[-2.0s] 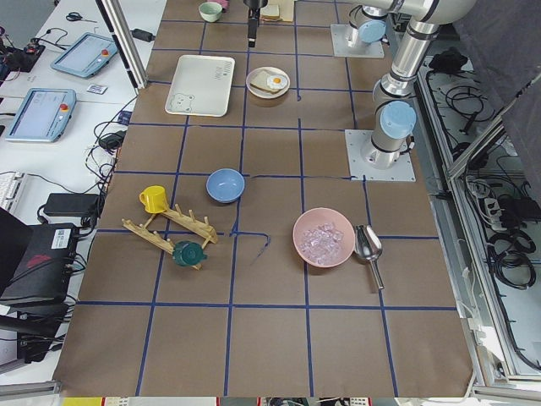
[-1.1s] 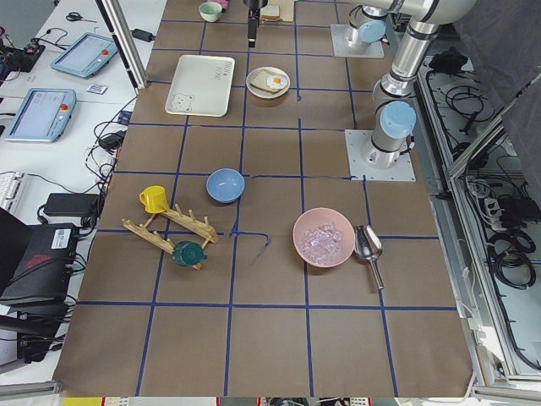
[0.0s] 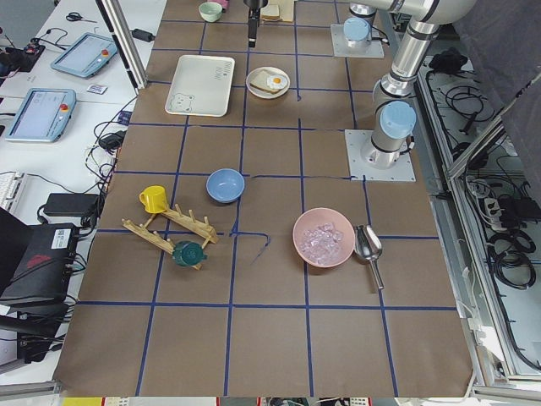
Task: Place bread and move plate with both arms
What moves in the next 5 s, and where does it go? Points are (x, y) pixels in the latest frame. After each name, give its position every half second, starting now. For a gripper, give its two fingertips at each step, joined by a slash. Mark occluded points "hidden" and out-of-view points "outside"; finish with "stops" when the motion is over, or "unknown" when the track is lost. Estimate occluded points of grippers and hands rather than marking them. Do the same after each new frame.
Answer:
robot's right gripper: outside outside outside (262, 1)/outside (264, 5)/outside (265, 6)/(266, 2) (266, 4)/(266, 2) (266, 3)/(266, 3) outside outside outside

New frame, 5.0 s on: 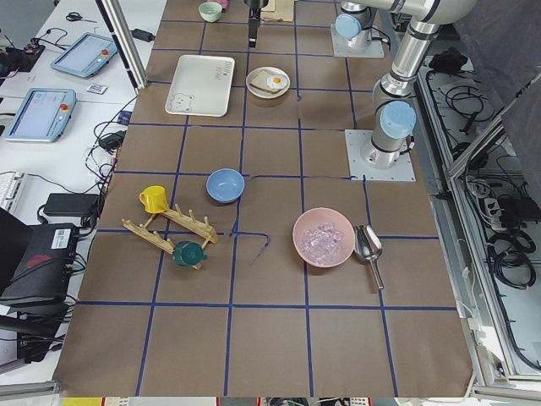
top bread slice: (265, 3) (262, 23) (259, 43) (260, 61) (266, 76) stops
robot's right gripper: outside outside (257, 20)/(257, 20) (261, 50)/(261, 50) (269, 63)/(269, 62) (271, 65)/(271, 65) (271, 64)/(271, 64) (261, 52)/(261, 46) (250, 19)/(251, 8) outside outside

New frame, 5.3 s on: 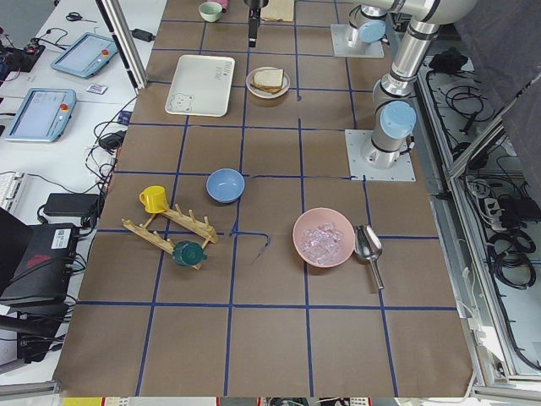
robot's left gripper: (253, 49)/(254, 33) (253, 49)/(254, 33) (253, 50)/(254, 34) (253, 50)/(254, 34) (254, 50)/(255, 34) (255, 50)/(256, 34) (259, 53)/(259, 37) (257, 53)/(256, 37) (258, 52)/(254, 36) (263, 56)/(258, 39) (270, 75)/(265, 57)

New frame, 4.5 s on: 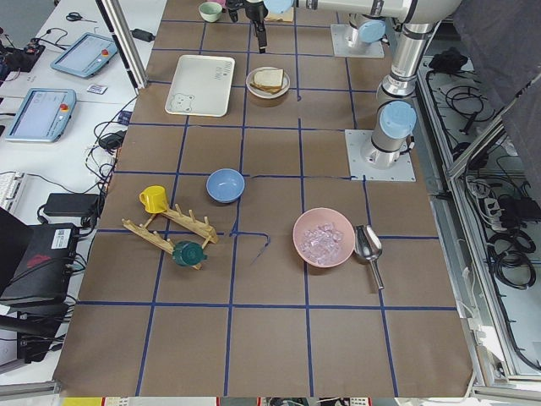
top bread slice: (268, 79) (268, 79) (268, 79) (268, 79) (268, 79) (265, 77) (260, 75) (255, 73) (236, 73) (216, 73) (211, 75)
round cream plate: (268, 82) (268, 82) (268, 82) (268, 82) (268, 82) (265, 80) (260, 78) (255, 75) (237, 74) (218, 73) (213, 75)
bread slice with fried egg: (268, 82) (268, 82) (268, 82) (268, 82) (268, 82) (265, 80) (260, 78) (255, 76) hidden hidden hidden
robot's left gripper: (263, 55)/(257, 38) (269, 73)/(264, 56) (271, 84)/(267, 67) (268, 95)/(266, 79) (266, 104)/(265, 90) (268, 104)/(267, 99) (266, 100)/(266, 99) (261, 91)/(261, 90) (245, 85)/(245, 84) (222, 88)/(222, 87) (209, 95)/(209, 94)

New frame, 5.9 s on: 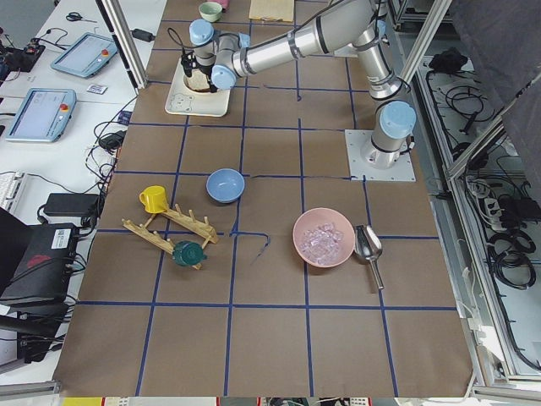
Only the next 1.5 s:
robot's left gripper: (213, 93)/(209, 79) (233, 69)/(229, 51) (258, 58)/(258, 41) (262, 62)/(265, 47)

